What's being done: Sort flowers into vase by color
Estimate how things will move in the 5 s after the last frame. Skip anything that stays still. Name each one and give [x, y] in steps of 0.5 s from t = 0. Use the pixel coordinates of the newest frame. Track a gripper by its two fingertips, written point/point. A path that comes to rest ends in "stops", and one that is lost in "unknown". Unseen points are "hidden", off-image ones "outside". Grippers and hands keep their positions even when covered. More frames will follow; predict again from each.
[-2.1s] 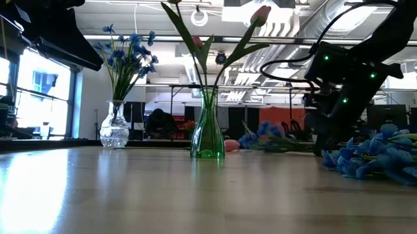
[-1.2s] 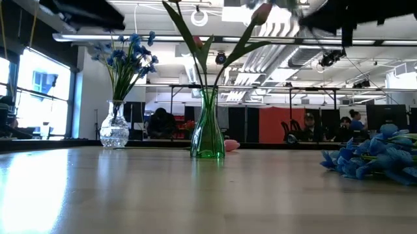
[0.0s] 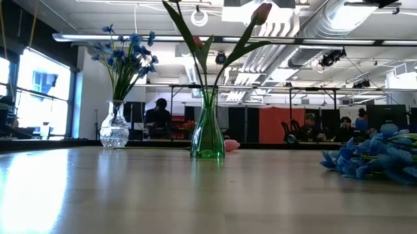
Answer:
blue flower sprig: hidden [246, 1] [242, 6] [239, 9] [226, 9] [164, 11] [127, 17] [108, 27] [98, 29] [101, 19] [104, 27]
robot's left gripper: outside outside outside outside outside outside [115, 20]/[115, 20] [112, 40]/[113, 40] [98, 45]/[98, 45] [107, 23]/[107, 23] [113, 38]/[113, 38]
robot's right gripper: outside outside outside outside outside outside outside/[229, 3] stops

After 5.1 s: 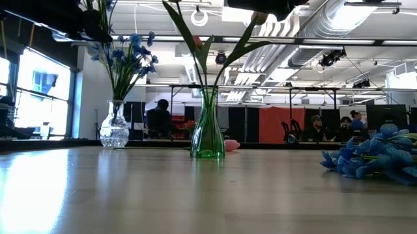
blue flower sprig: [105, 29] [111, 39] [116, 47] [118, 53] [121, 58] [121, 58] [121, 59] [123, 62] [124, 66] stops
clear glass vase: [115, 127] [115, 127] [115, 127] [115, 126] [116, 126] [116, 126] [117, 126] [120, 126] [123, 126] stops
robot's left gripper: [112, 39]/[112, 39] [117, 50]/[117, 50] [119, 59]/[119, 59] [120, 72]/[120, 72] [121, 82]/[122, 82] [117, 74]/[122, 72] [113, 61]/[118, 58] [113, 79]/[114, 79] [109, 78]/[113, 77] [86, 58]/[92, 56] [70, 66]/[72, 56]
robot's right gripper: outside/[229, 4] outside/[229, 4] outside/[229, 4] outside/[229, 4] outside/[229, 4] outside/[229, 4] outside/[230, 8] outside/[230, 8] outside/[230, 8] outside/[230, 8] [254, 31]/[252, 42]

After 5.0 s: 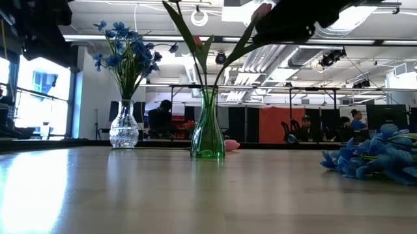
pink tulip: [195, 146] [195, 146] [195, 146] [195, 146] [195, 146] [195, 146] [195, 146] [195, 146] [215, 148] [214, 149] [212, 132]
robot's left gripper: [70, 66]/[72, 56] [93, 84]/[85, 69] [120, 102]/[127, 97] [129, 119]/[137, 116] [121, 133]/[125, 133] [124, 137]/[127, 136] [142, 134]/[145, 135] [147, 147]/[153, 149] [160, 143]/[163, 139] [155, 144]/[157, 147] [151, 158]/[151, 158]
robot's right gripper: [254, 31]/[252, 42] [270, 42]/[268, 52] [270, 42]/[267, 52] [267, 44]/[265, 52] [267, 43]/[265, 52] [267, 43]/[265, 52] [267, 43]/[265, 52] [267, 43]/[265, 52] [266, 42]/[264, 51] stops

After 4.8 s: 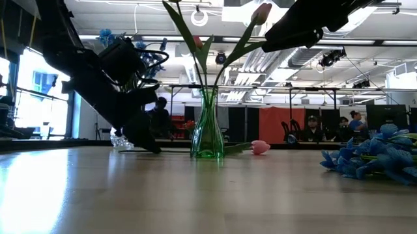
pink tulip: [214, 149] [208, 99] hidden hidden hidden hidden [202, 14] [214, 18] [212, 34] [206, 56] [203, 64]
robot's left gripper: [152, 157]/[154, 158] [163, 129]/[163, 129] [165, 18]/[165, 18] outside outside outside outside outside stops
robot's right gripper: [266, 41]/[264, 50] [262, 39]/[260, 47] [253, 26]/[253, 36] outside outside outside outside outside [207, 21]/[208, 22] [213, 15]/[220, 23] outside

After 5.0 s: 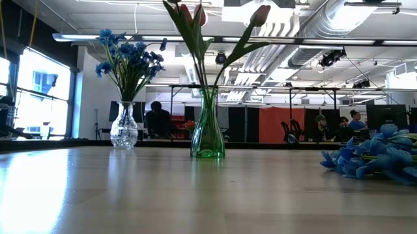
blue flower sprig: [381, 156] [381, 156] [381, 156] [380, 155] [365, 140] [366, 19] [318, 18] [270, 17] [222, 16] [220, 16] [215, 19]
robot's right gripper: outside outside/[356, 24] outside outside outside outside outside outside outside outside [207, 5]/[207, 5]

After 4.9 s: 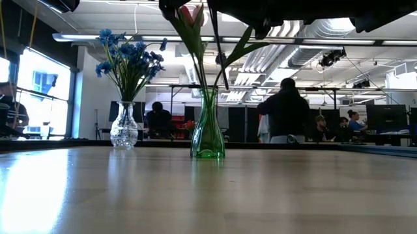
blue flower sprig: [215, 19] [214, 19] [151, 12] [108, 15] [128, 29] [138, 39] [139, 48] [135, 57] [134, 58] [133, 57] [128, 65]
robot's left gripper: outside outside outside outside [128, 55]/[128, 55] [144, 40]/[144, 40] [146, 57]/[146, 57] [141, 64]/[142, 64] [140, 59]/[146, 59] [144, 47]/[150, 46] [135, 63]/[136, 63]
robot's right gripper: [208, 4]/[208, 4] [207, 6]/[207, 8] outside outside outside outside outside outside outside outside outside

